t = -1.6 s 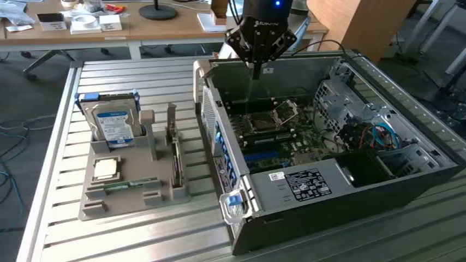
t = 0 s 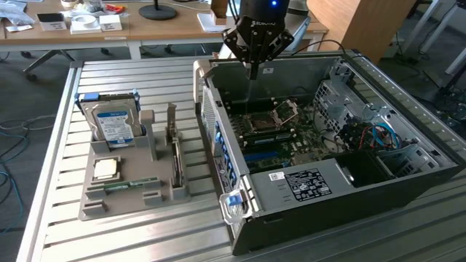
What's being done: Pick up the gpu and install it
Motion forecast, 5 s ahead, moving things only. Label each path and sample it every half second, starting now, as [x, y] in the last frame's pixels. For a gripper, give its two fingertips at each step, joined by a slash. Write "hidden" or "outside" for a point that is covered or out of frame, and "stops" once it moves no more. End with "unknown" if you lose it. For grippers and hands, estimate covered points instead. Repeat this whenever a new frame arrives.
gripper: [251, 77]/[251, 77] [250, 77]/[249, 77] [249, 77]/[248, 77] [248, 77]/[247, 77] [246, 77]/[246, 77] [244, 77]/[244, 77] [243, 77]/[243, 77] [242, 77]/[242, 77] stops

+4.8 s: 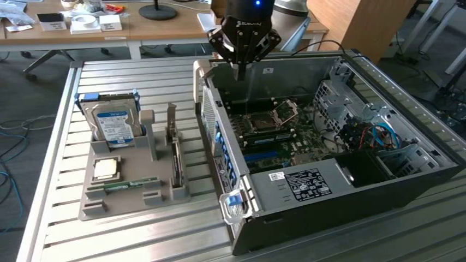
gripper: [239, 78]/[239, 78] [238, 78]/[238, 78] [236, 78]/[236, 78] [235, 78]/[234, 78] [233, 78]/[232, 78] [231, 78]/[231, 78] [229, 79]/[229, 79] [229, 79]/[228, 79] [228, 79]/[228, 79] [226, 79]/[226, 79] [224, 79]/[224, 79]

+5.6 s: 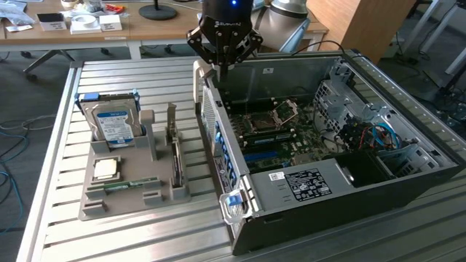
gripper: [222, 79]/[222, 79] [220, 79]/[220, 79] [218, 80]/[217, 80] [215, 80]/[215, 80] [213, 80]/[212, 80] [211, 80]/[210, 80] [210, 80]/[210, 80] [210, 80]/[210, 80] [209, 80]/[209, 80] [206, 81]/[206, 81] [202, 81]/[202, 81]

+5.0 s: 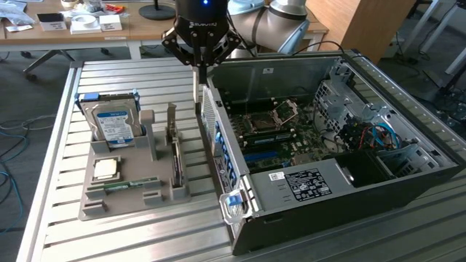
gripper: [202, 81]/[202, 81] [198, 81]/[198, 81] [195, 82]/[195, 82] [192, 82]/[192, 82] [189, 82]/[188, 82] [185, 83]/[185, 83] [183, 83]/[183, 83] [183, 83]/[183, 83] [183, 83]/[183, 83] [181, 83]/[181, 83] [177, 84]/[177, 84]

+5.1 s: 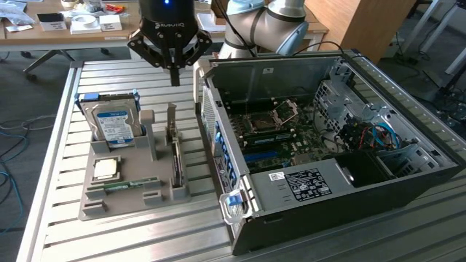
gripper: [176, 84]/[176, 84] [173, 84]/[173, 84] [171, 84]/[171, 84] [171, 84]/[171, 84] [171, 85]/[171, 85] [171, 87]/[171, 87] [171, 89]/[171, 89] [171, 93]/[171, 93] [170, 96]/[170, 96] [169, 99]/[169, 99] [168, 101]/[168, 101]

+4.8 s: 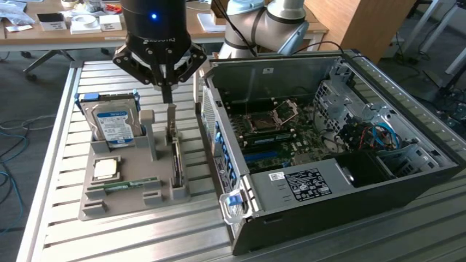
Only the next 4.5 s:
gripper: [169, 100]/[168, 100] [167, 101]/[167, 101] [165, 102]/[165, 102] [165, 103]/[164, 103] [165, 103]/[164, 103] [165, 103]/[164, 103] [167, 103]/[162, 103] [172, 102]/[157, 103] stops

